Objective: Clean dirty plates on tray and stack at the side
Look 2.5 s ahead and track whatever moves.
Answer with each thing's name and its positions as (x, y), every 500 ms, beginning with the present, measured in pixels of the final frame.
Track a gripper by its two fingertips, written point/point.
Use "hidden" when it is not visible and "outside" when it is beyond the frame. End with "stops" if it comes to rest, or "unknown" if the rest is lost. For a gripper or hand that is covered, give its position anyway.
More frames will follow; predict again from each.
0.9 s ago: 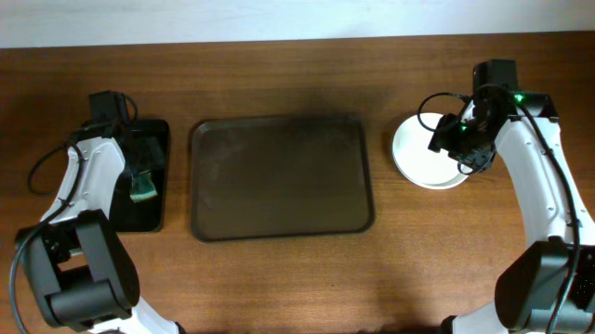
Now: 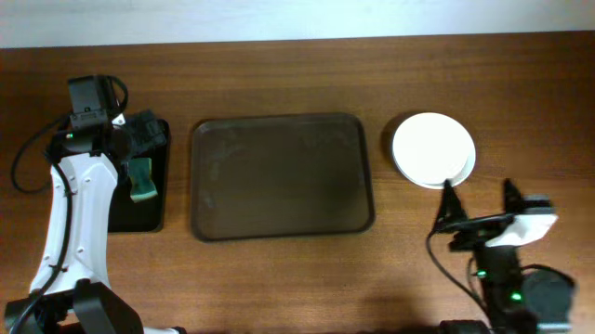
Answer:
robot's left gripper: (107, 151)/(152, 131) (107, 151)/(152, 131) (97, 142)/(145, 121) (127, 217)/(174, 203) (133, 217)/(183, 207) (133, 217)/(183, 207)
robot's right gripper: (452, 177)/(507, 178) (410, 205)/(458, 198) stops

